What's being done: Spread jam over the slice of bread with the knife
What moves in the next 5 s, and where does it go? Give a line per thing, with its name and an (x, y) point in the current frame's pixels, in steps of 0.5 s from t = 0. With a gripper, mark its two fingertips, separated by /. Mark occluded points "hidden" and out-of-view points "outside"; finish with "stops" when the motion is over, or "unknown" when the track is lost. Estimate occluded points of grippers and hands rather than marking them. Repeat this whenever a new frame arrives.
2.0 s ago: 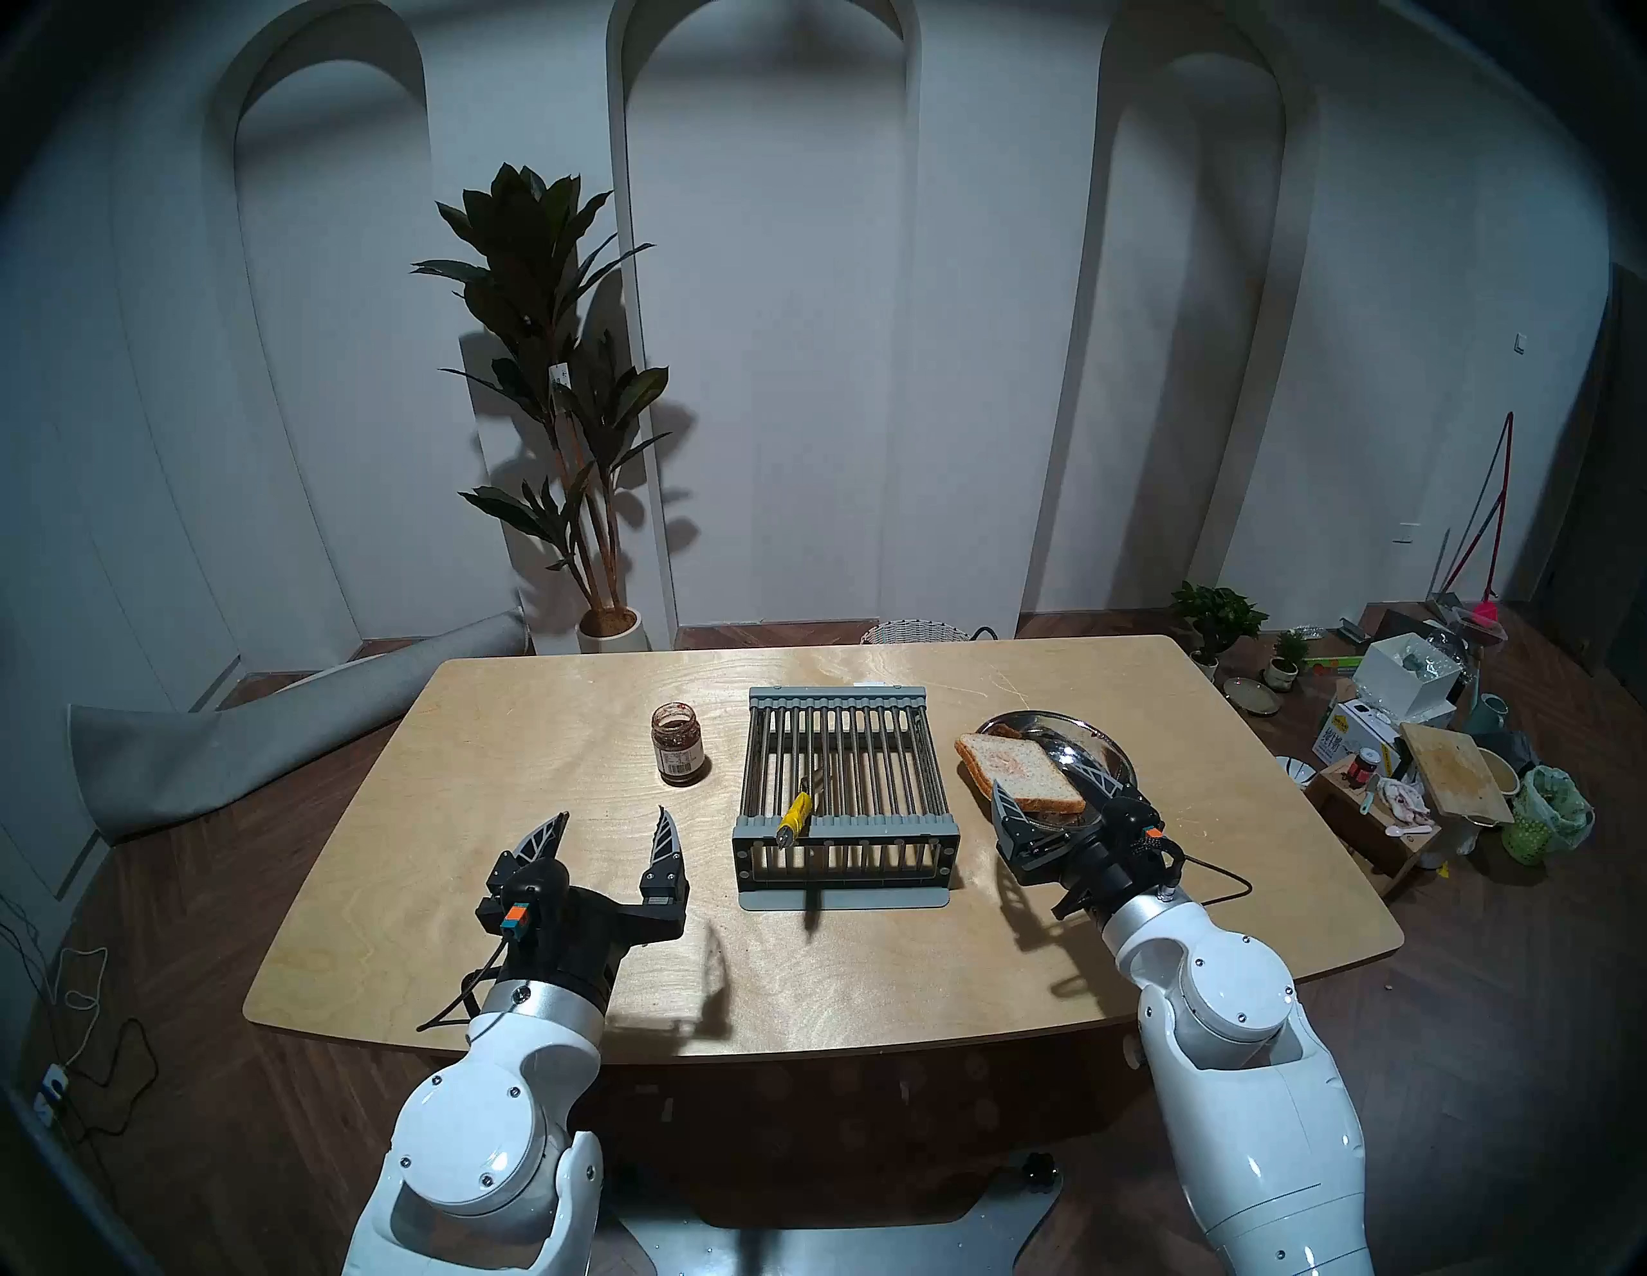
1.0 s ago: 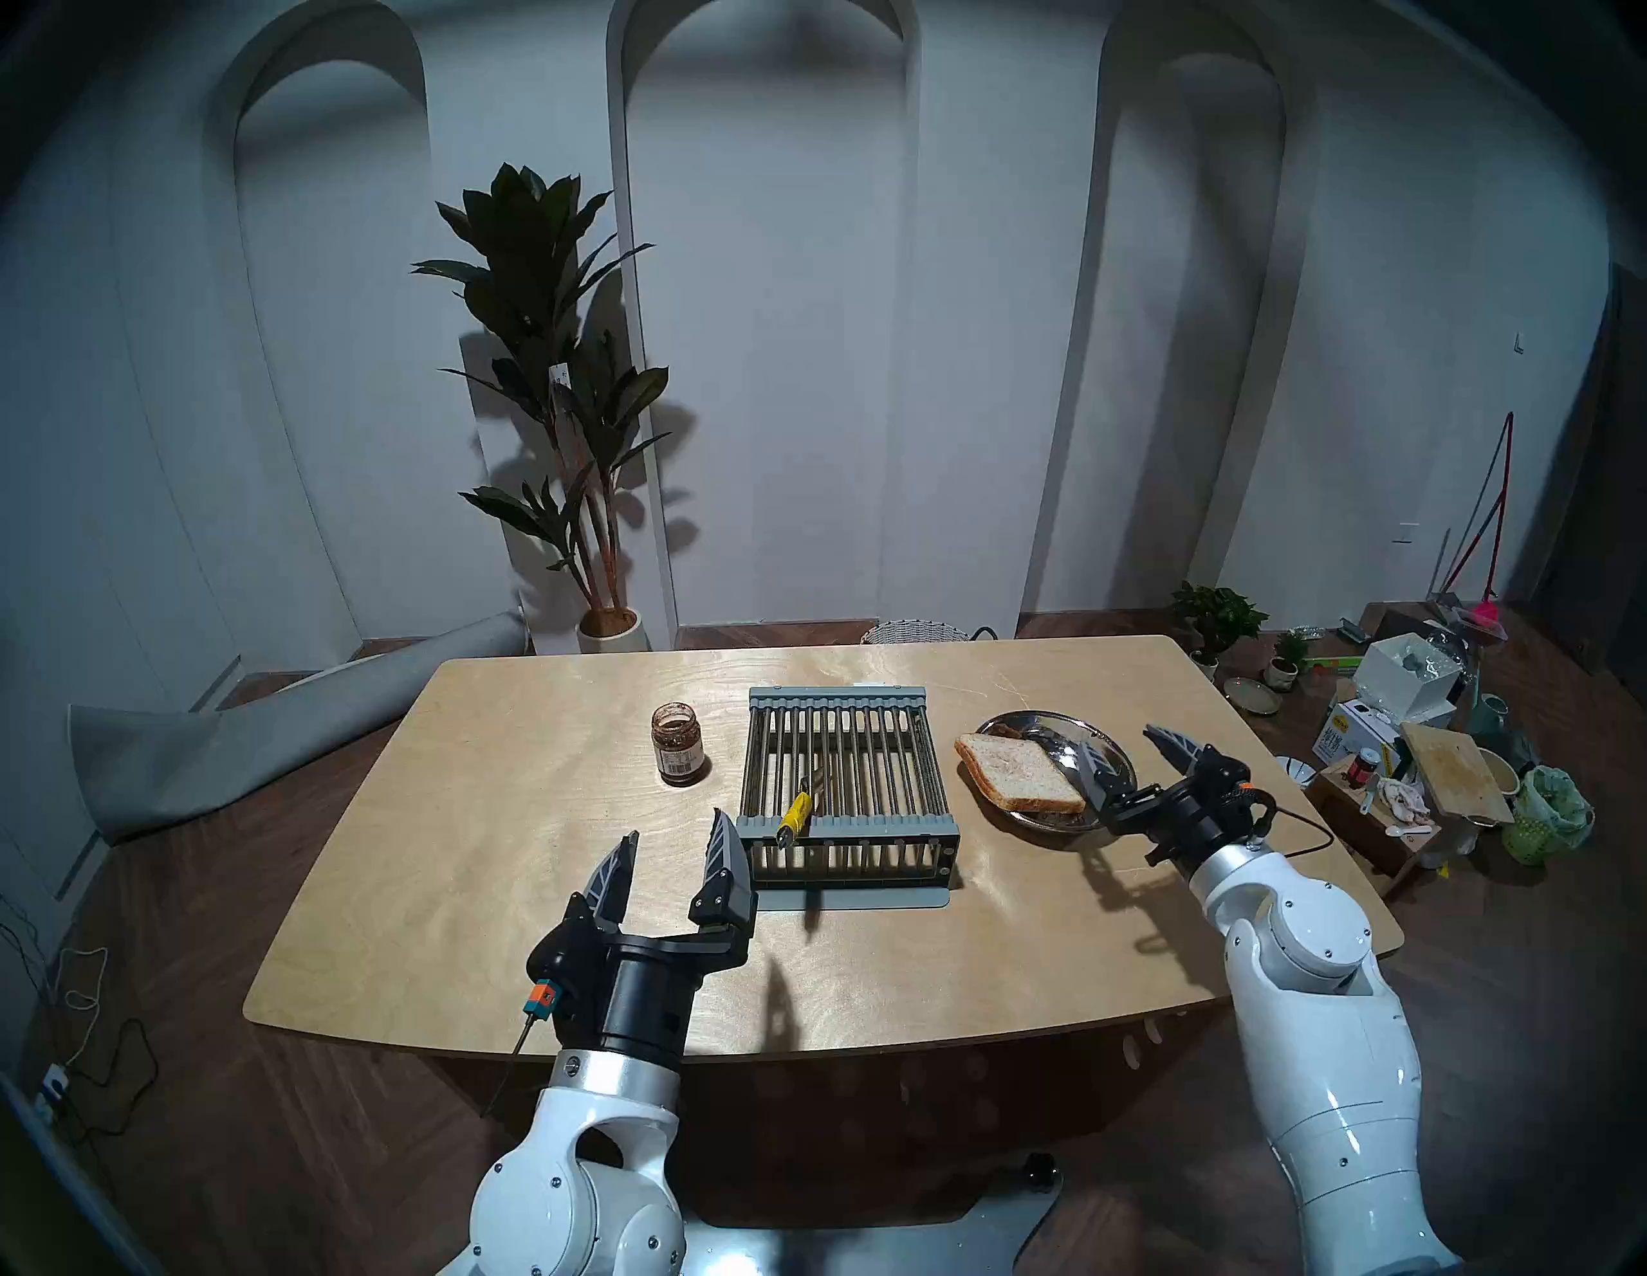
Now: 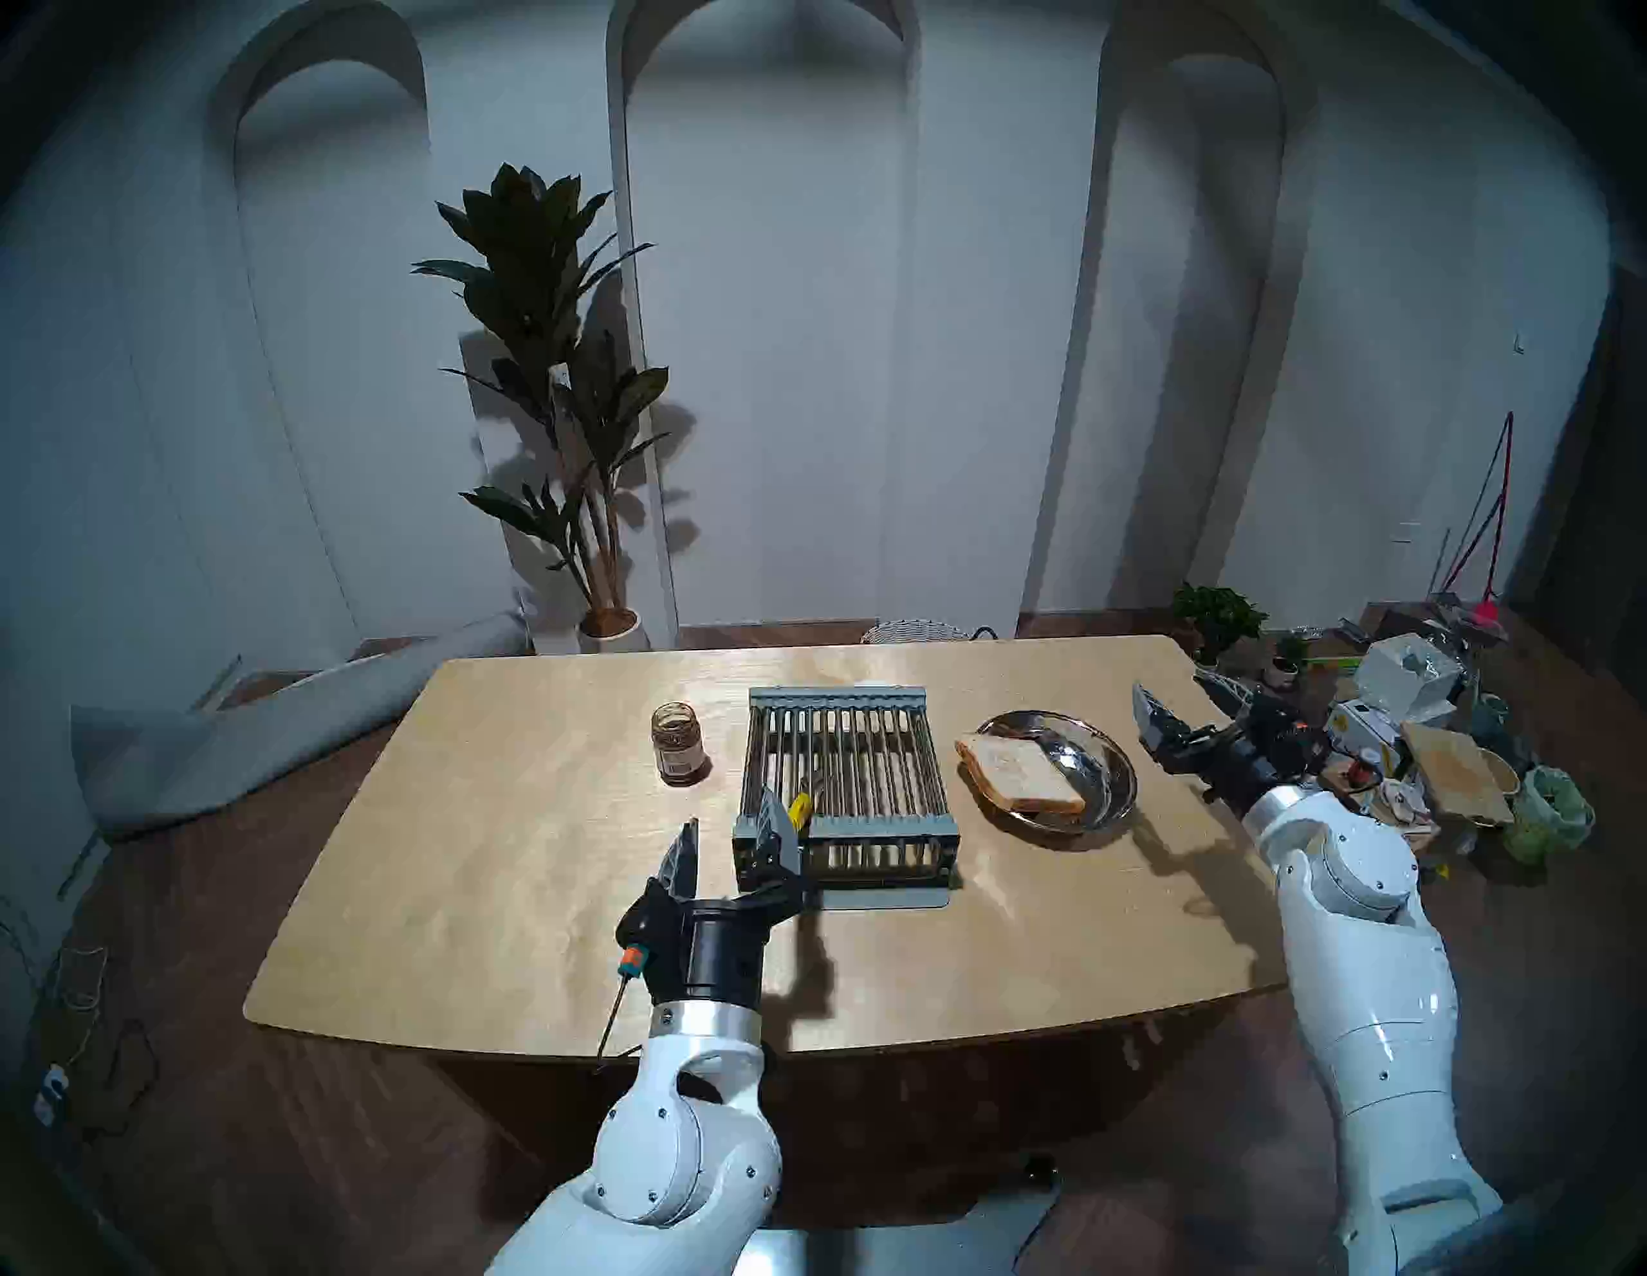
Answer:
yellow-handled knife: (803, 803) (803, 803) (803, 803) (805, 801) (814, 796) (816, 795) (805, 802) (797, 802) (805, 792) (808, 777) (798, 756)
robot's left gripper: (693, 822)/(760, 794) (724, 816)/(792, 788) (720, 824)/(787, 791) (729, 816)/(794, 775) (755, 807)/(823, 767) (757, 806)/(826, 766) (756, 810)/(814, 774) (779, 795)/(796, 785) (790, 783)/(802, 778) (794, 765)/(804, 761) (776, 732)/(786, 728)
robot's right gripper: (1184, 668)/(1125, 680) (1163, 656)/(1106, 670) (1163, 646)/(1107, 661) (1171, 637)/(1115, 652) (1169, 633)/(1114, 650) (1163, 627)/(1108, 644) (1163, 622)/(1108, 637) (1168, 619)/(1112, 633) (1175, 618)/(1119, 631) stops

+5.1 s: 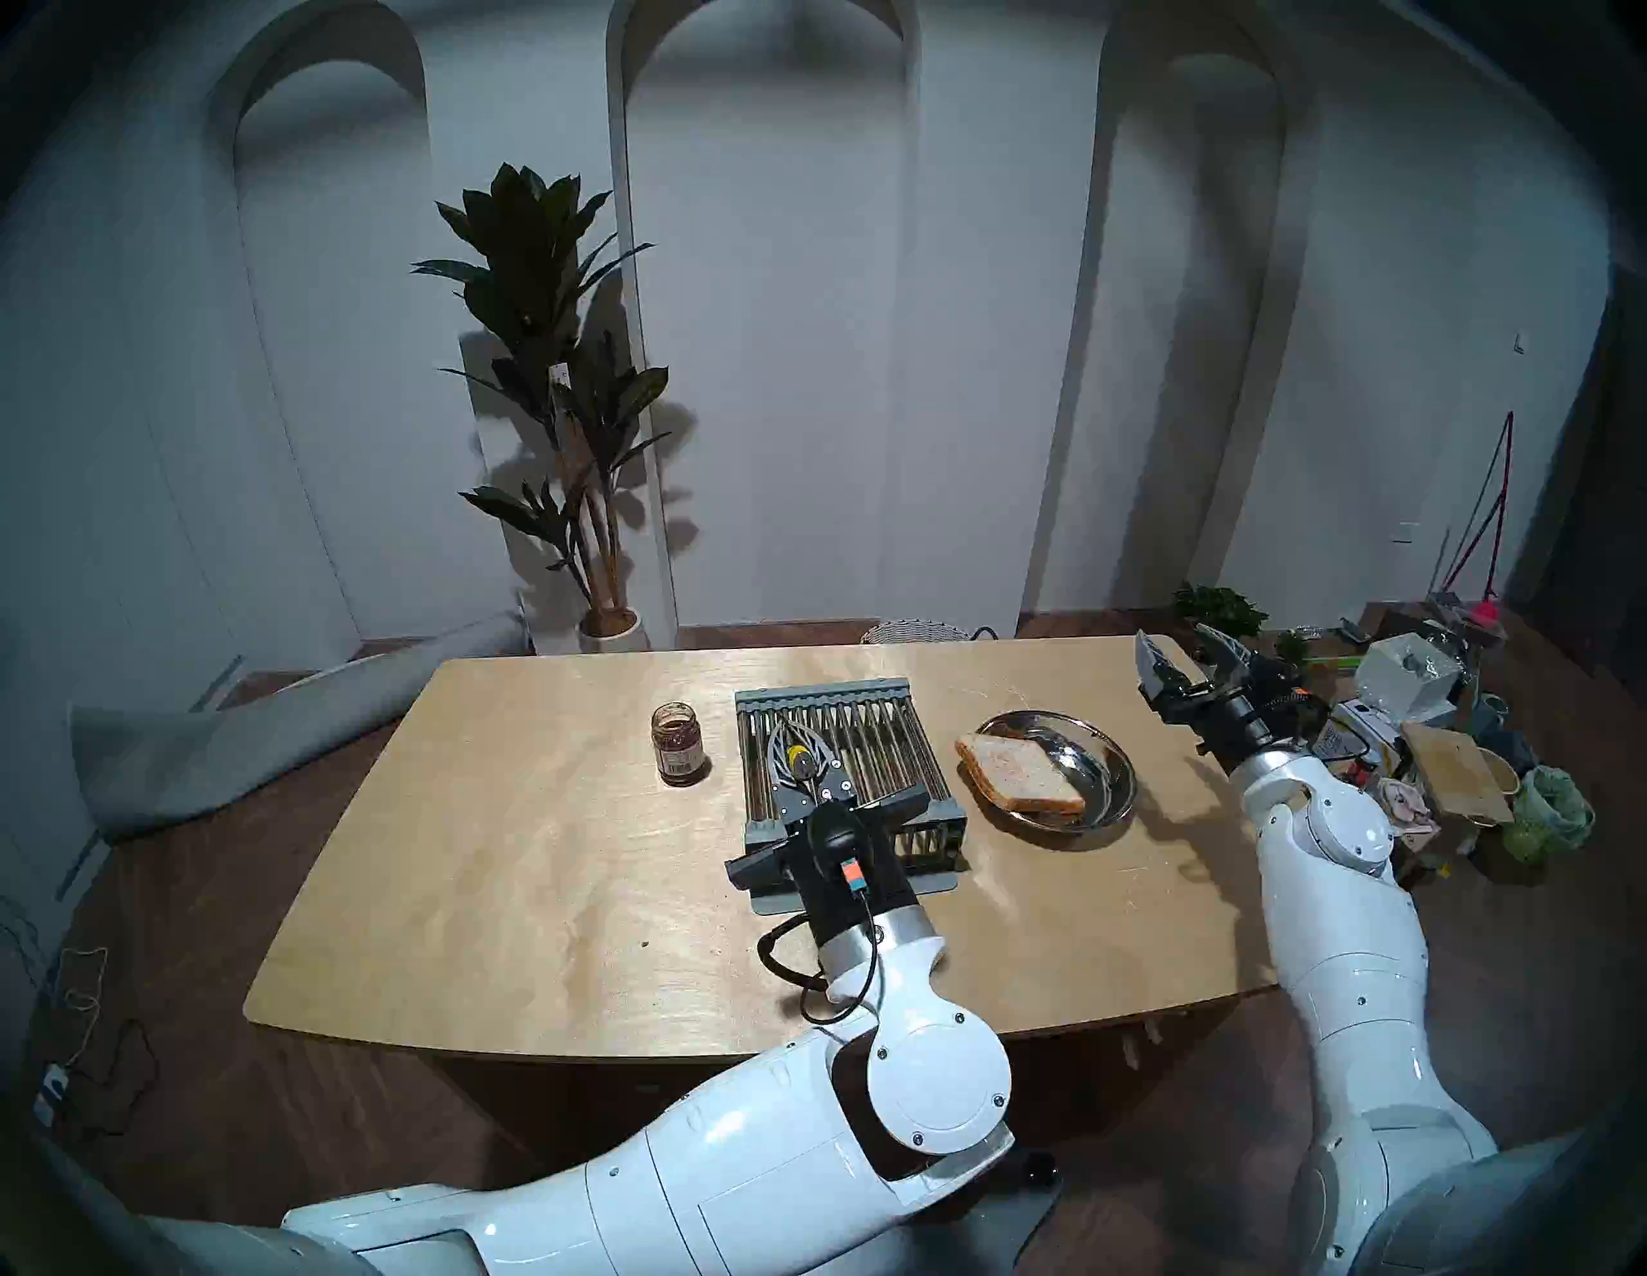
yellow-handled knife: (795, 751) (710, 702) (626, 653) (566, 613) (576, 620) (593, 630) (593, 629) (594, 630) (590, 591) (600, 586) (623, 622)
robot's left gripper: (772, 728)/(783, 724) (706, 664)/(717, 660) (596, 630)/(606, 627) (536, 581)/(546, 579) (576, 598)/(585, 599) (598, 598)/(607, 600) (581, 573)/(589, 576) (595, 559)/(602, 560) (577, 514)/(585, 515) (588, 514)/(595, 515) (619, 551)/(626, 552)
robot's right gripper: (1184, 622)/(1128, 629) (1177, 630)/(1121, 636) (1150, 633)/(1093, 640) (1130, 619)/(1070, 633) (1110, 652)/(1049, 675) (1125, 691)/(1063, 715) (1122, 709)/(1058, 733) (1144, 713)/(1075, 734) (1161, 715)/(1091, 734) stops

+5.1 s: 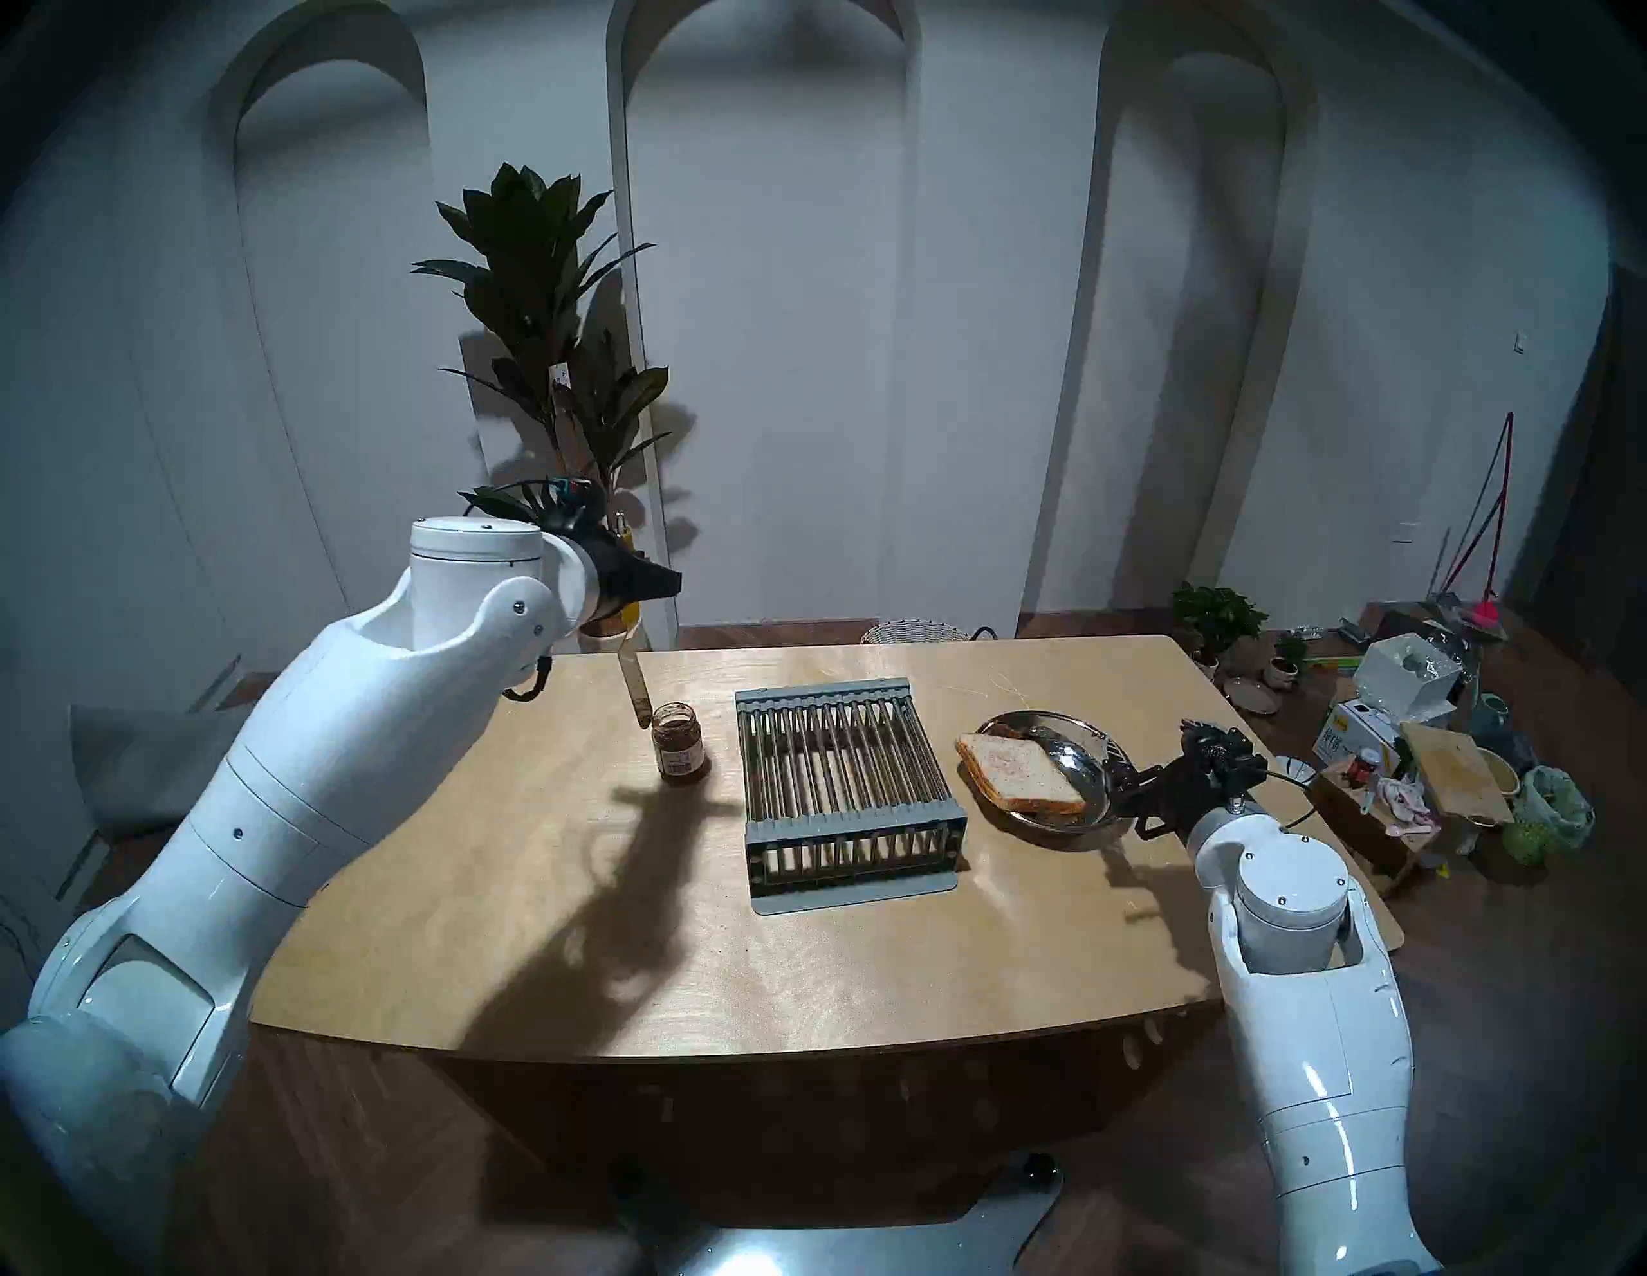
yellow-handled knife: (628, 630) (638, 610) (644, 606) (658, 614) (664, 637) (665, 659) (669, 682) hidden hidden hidden hidden
robot's left gripper: (628, 562)/(635, 563) (640, 542)/(647, 543) (645, 538)/(652, 539) (661, 540)/(668, 541) (667, 552)/(674, 553) (669, 577)/(676, 578) (682, 613)/(688, 614) (693, 624)/(700, 626) (713, 630)/(720, 632) (722, 643)/(728, 646) (734, 650)/(740, 654)
robot's right gripper: (1170, 717)/(1100, 735) (1176, 720)/(1107, 737) (1177, 716)/(1108, 734) (1182, 716)/(1113, 733) (1183, 716)/(1115, 733) (1185, 714)/(1116, 731) (1194, 718)/(1125, 735) (1201, 720)/(1132, 736) stops

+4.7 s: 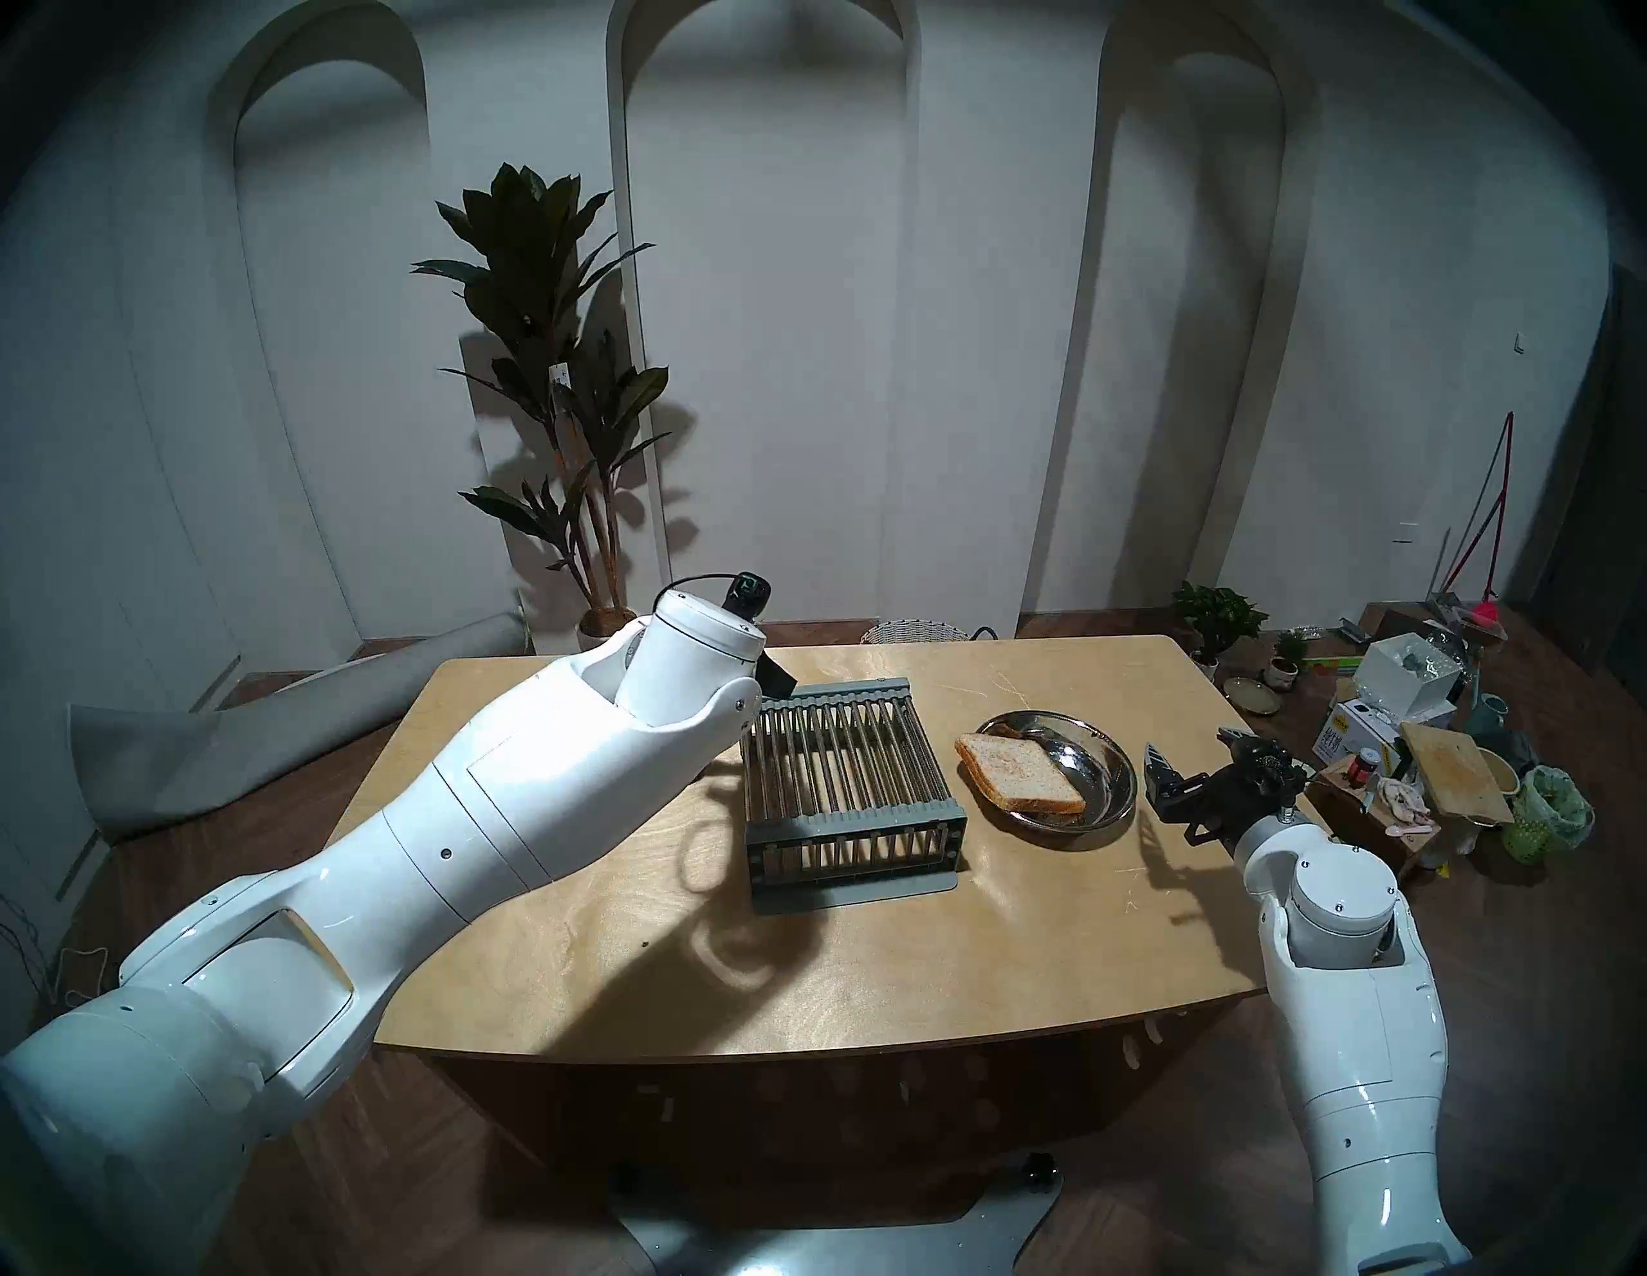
robot's left gripper: (727, 647)/(732, 650) (736, 650)/(742, 653) (730, 640)/(736, 643) (707, 634)/(713, 638) (709, 625)/(714, 629) (715, 612)/(721, 616) (733, 609)/(739, 613) (755, 612)/(760, 616) (736, 577)/(742, 581) (732, 561)/(737, 566) (785, 514)/(792, 519)

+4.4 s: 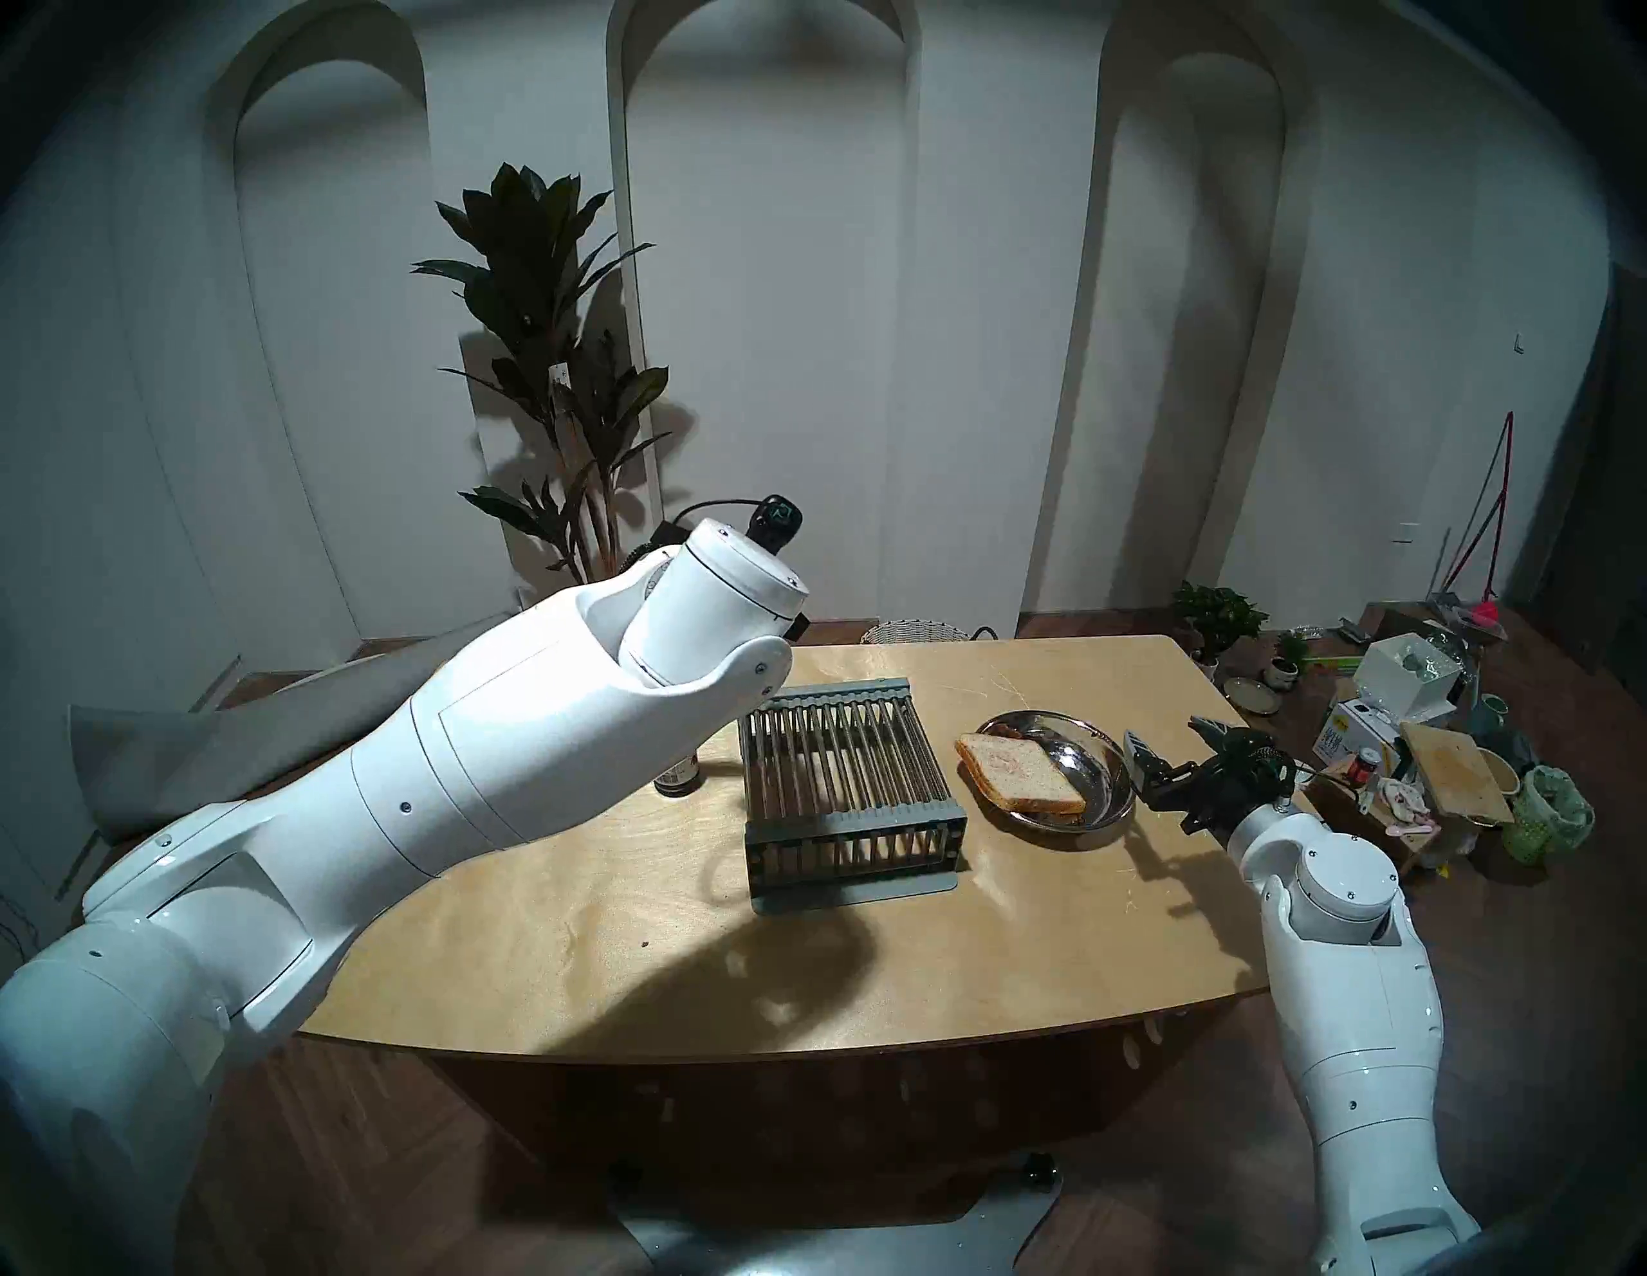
yellow-handled knife: hidden hidden hidden hidden hidden hidden (996, 573) (1003, 596) (986, 642) (991, 664) (1000, 680)
robot's left gripper: (730, 564)/(736, 568) (762, 524)/(769, 528) (882, 485)/(890, 490) (933, 453)/(941, 457) (960, 447)/(969, 449) (994, 451)/(1003, 452) (988, 503)/(996, 503) (997, 505)/(1005, 504) (967, 565)/(974, 563) (989, 586)/(995, 584) (970, 614)/(976, 611)
robot's right gripper: (1179, 714)/(1117, 728) (1184, 713)/(1122, 726) (1224, 679)/(1160, 689) (1267, 653)/(1204, 663) (1252, 694)/(1196, 701) (1245, 728)/(1190, 730) (1219, 746)/(1168, 740) (1215, 759)/(1164, 751) (1206, 755)/(1153, 747) (1199, 760)/(1145, 756) (1189, 753)/(1134, 749)

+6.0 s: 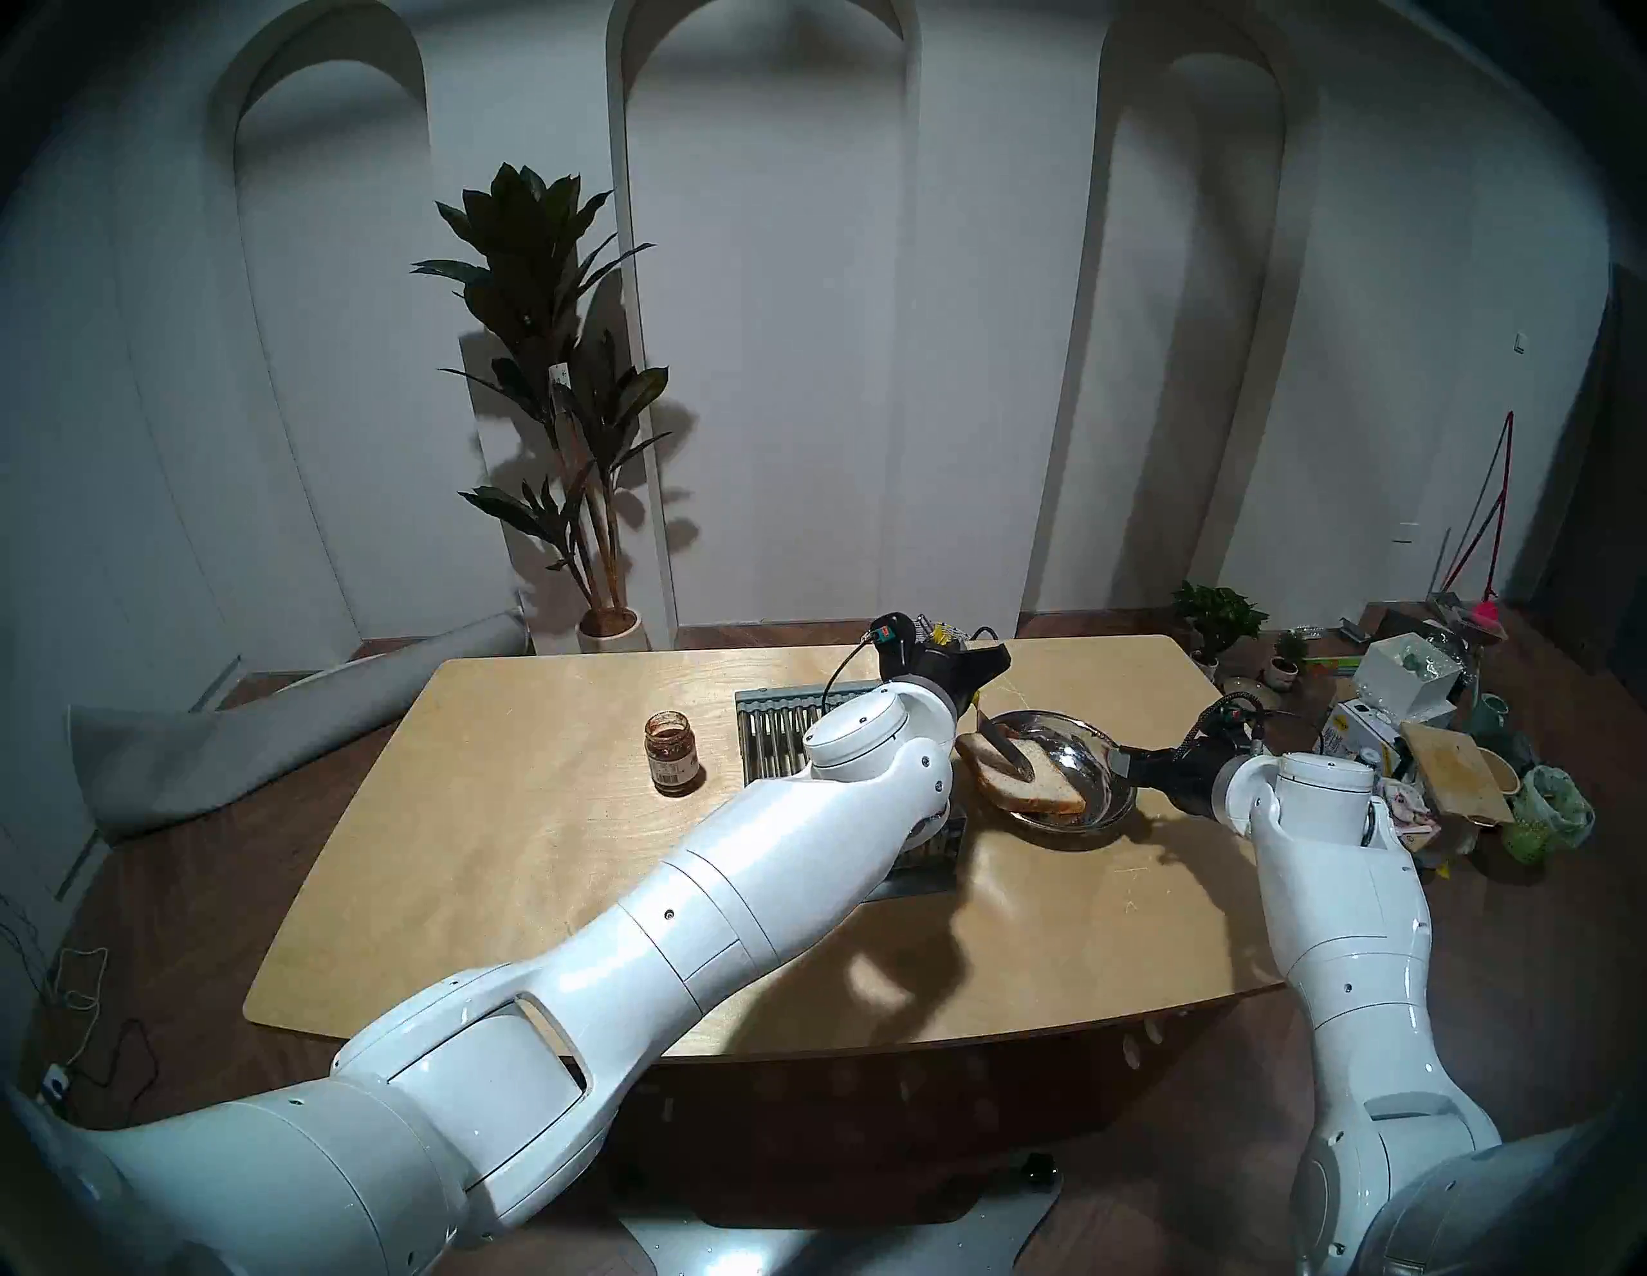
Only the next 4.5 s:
yellow-handled knife: (983, 710) (970, 724) (957, 736) (942, 735) (929, 731) (918, 731) (908, 731) hidden hidden hidden
shiny steel dish: (1053, 772) (1048, 772) (1042, 773) (1031, 777) (1027, 777) (1019, 777) (1012, 777) (1008, 777) stops
slice of bread: (1019, 774) (1016, 777) (1011, 780) (997, 782) (992, 782) (985, 782) (977, 784) stops
robot's left gripper: (949, 643)/(955, 640) (929, 666)/(935, 664) (923, 667)/(929, 666) (909, 663)/(915, 661) (893, 662)/(899, 661) (874, 655)/(880, 654) (860, 651)/(866, 650) (859, 651)/(865, 651) (849, 637)/(856, 637) (842, 624)/(849, 624)
robot's right gripper: (1156, 754)/(1101, 750) (1155, 758)/(1100, 754) (1155, 764)/(1099, 759) (1151, 766)/(1095, 761) (1145, 766)/(1090, 762) (1138, 767)/(1083, 763) (1129, 768)/(1075, 763) stops

